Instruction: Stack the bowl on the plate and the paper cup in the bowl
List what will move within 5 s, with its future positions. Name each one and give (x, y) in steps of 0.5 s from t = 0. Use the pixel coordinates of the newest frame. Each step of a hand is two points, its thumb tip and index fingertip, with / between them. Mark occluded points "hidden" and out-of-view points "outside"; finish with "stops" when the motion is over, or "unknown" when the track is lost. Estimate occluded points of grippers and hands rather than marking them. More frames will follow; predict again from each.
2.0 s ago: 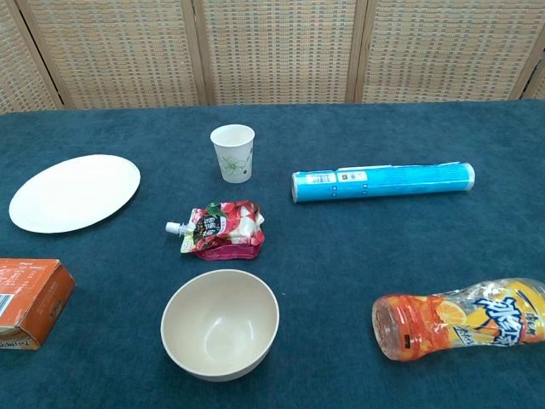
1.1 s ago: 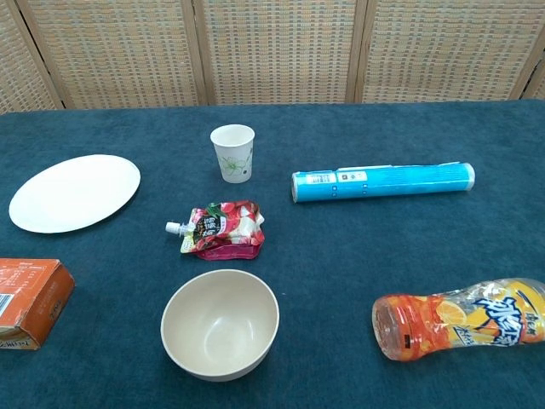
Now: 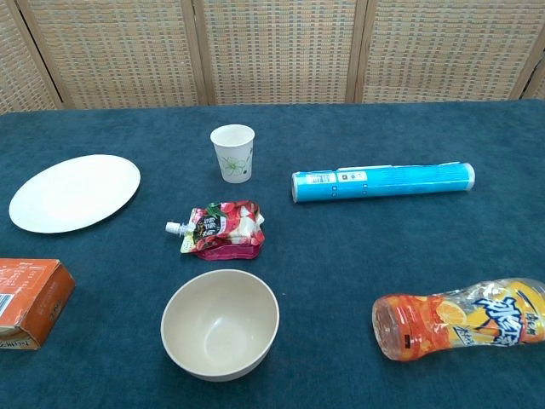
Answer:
beige bowl: (220, 325) (220, 325) (220, 325) (218, 325) (203, 288) (171, 232) (92, 152) (46, 146) (35, 158) (42, 166) (56, 174)
five-fingered robot hand: outside (74, 299)/(128, 236) (124, 332)/(162, 288) (164, 339)/(166, 322) (171, 323)/(162, 318) (143, 270)/(134, 265) (67, 187)/(60, 178) (27, 176)/(19, 167) (20, 184)/(12, 176) (27, 190)/(22, 182) (41, 198)/(39, 189)

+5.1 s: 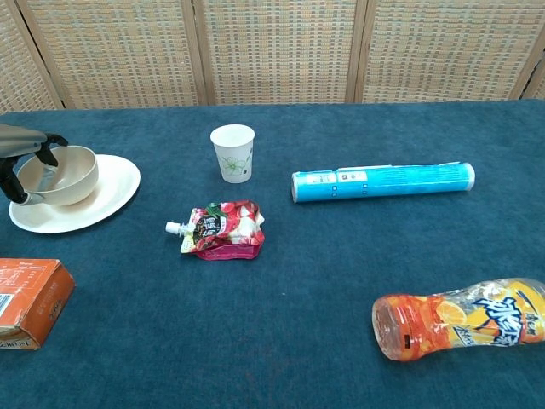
white paper cup: (233, 153) (233, 153) (233, 153) (233, 153) (233, 153) (233, 153) (233, 153) (235, 153) (236, 145) (154, 114) (53, 102)
five-fingered robot hand: (43, 199)/(42, 190) (37, 210)/(68, 158) (29, 141)/(60, 89) (87, 127)/(107, 92) (158, 135)/(171, 114) (204, 148)/(214, 131) (228, 149)/(235, 138) (228, 158)/(236, 147) (223, 151)/(227, 141) (140, 120)/(143, 109) (41, 107)/(42, 95)

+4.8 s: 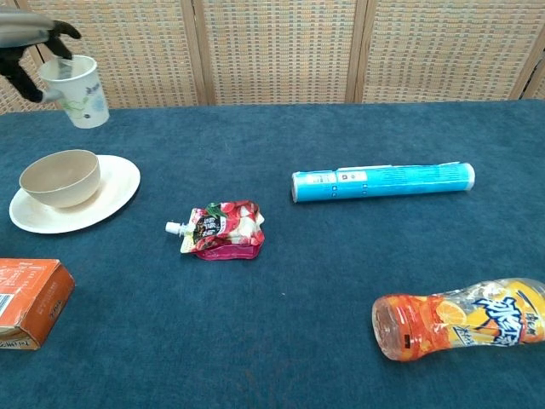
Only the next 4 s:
white paper cup: (77, 90) (18, 120) (31, 136) (50, 155) (56, 163) (56, 169) stops
five-fingered robot hand: (62, 95)/(63, 83) (10, 127)/(11, 114) (16, 142)/(17, 130) (37, 162)/(38, 152) (44, 170)/(45, 160) (50, 182)/(61, 159) (56, 161)/(78, 121) (25, 87)/(51, 17) outside

